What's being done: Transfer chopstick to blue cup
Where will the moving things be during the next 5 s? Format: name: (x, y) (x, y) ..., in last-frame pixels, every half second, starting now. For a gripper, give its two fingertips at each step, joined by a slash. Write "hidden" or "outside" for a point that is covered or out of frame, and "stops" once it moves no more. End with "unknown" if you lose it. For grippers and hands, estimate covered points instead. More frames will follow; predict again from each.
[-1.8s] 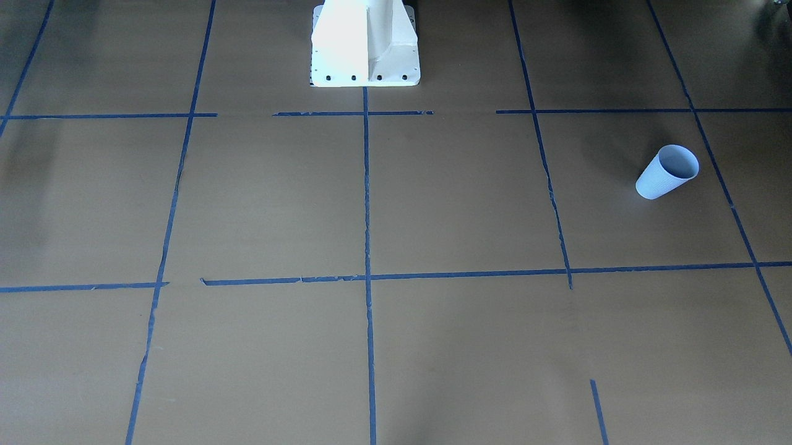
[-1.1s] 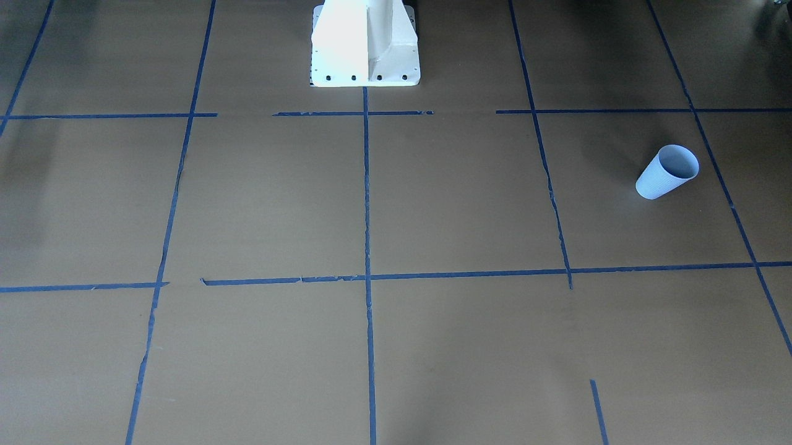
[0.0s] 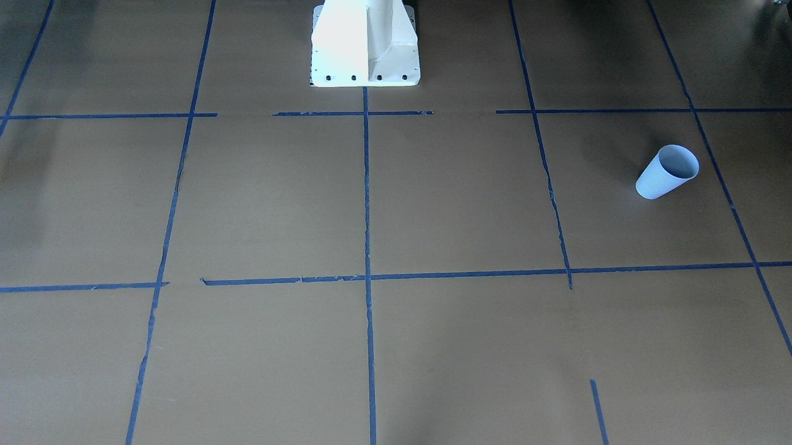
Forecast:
blue cup: (667, 172) (667, 172) (667, 172) (666, 171) (665, 170) (664, 169) (626, 167) (528, 168) (421, 170) (376, 173) (372, 178)
robot's left gripper: outside outside/(779, 162) (769, 171)/(726, 163) (730, 166)/(690, 157) (713, 165)/(682, 158) (692, 164)/(690, 164) (655, 161)/(653, 160) (507, 153)/(505, 153) (420, 151)/(417, 151) (389, 170)/(387, 170) (388, 176)/(384, 176)

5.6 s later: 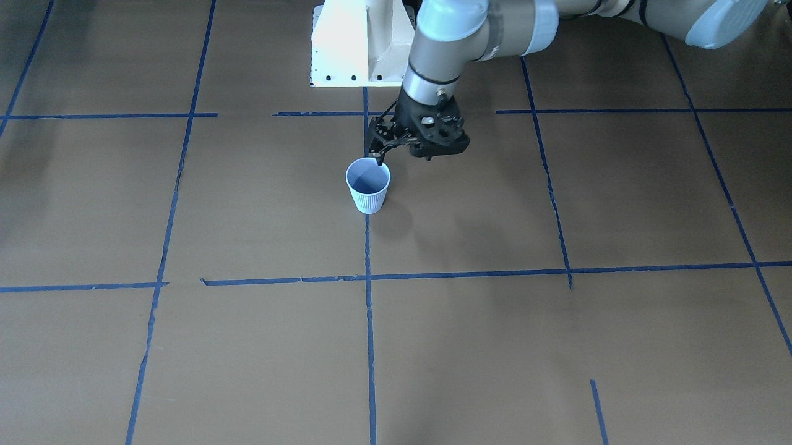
robot's left gripper: (426, 157)/(383, 161) (479, 157)/(434, 160) (487, 156)/(442, 159) (486, 153)/(441, 155) (484, 152)/(439, 154) (479, 150)/(434, 150) (473, 148)/(428, 146) stops

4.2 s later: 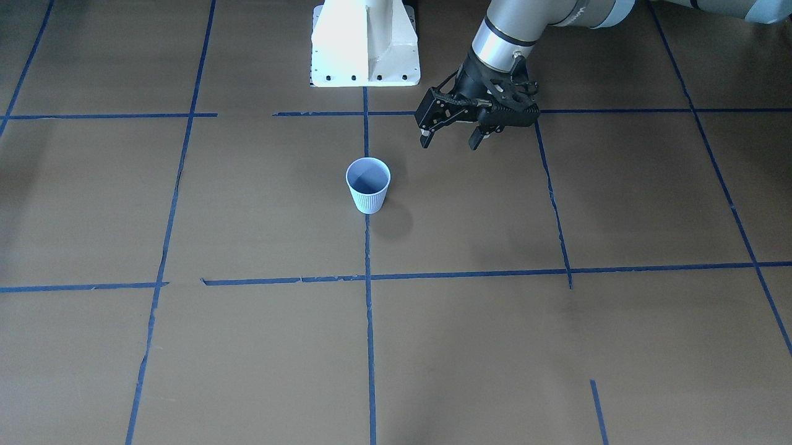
pink chopstick: hidden hidden hidden hidden (167, 140) (305, 122) (339, 129) (344, 140) (348, 147) (357, 150) (361, 152)
robot's left gripper: (469, 146)/(425, 145) (467, 145)/(423, 144) (469, 148)/(425, 147) (471, 150)/(428, 150) (475, 162)/(431, 161) (476, 174)/(433, 174) (476, 174)/(433, 173) (476, 172)/(432, 171) (476, 172)/(433, 171) (476, 172)/(433, 171) (507, 188)/(462, 186)
robot's right gripper: outside outside outside outside (148, 94)/(144, 97) (280, 81)/(276, 83) (318, 89)/(314, 91) (320, 103)/(316, 105) (326, 117)/(322, 118) (350, 125)/(323, 134) (313, 134)/(264, 147)

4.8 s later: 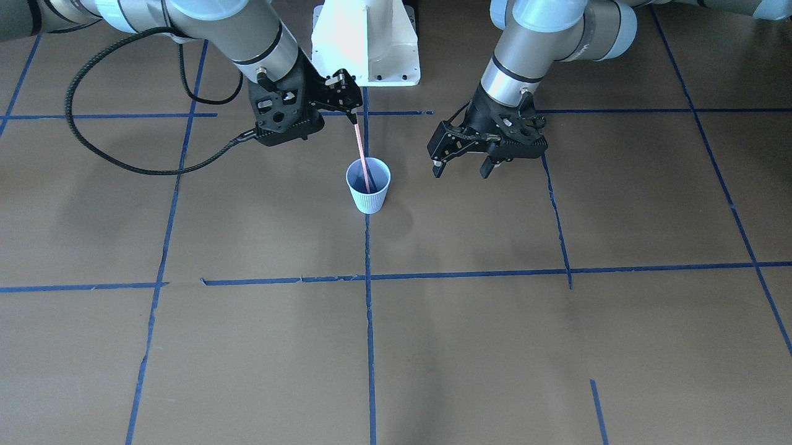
robot's left gripper: (480, 174)/(437, 173) (555, 213)/(508, 209) (669, 240)/(618, 227) (778, 220)/(726, 202) outside outside outside outside outside outside outside
robot's right gripper: (350, 123)/(305, 137) (252, 150)/(202, 164) (110, 168)/(56, 187) outside outside outside outside outside outside outside outside

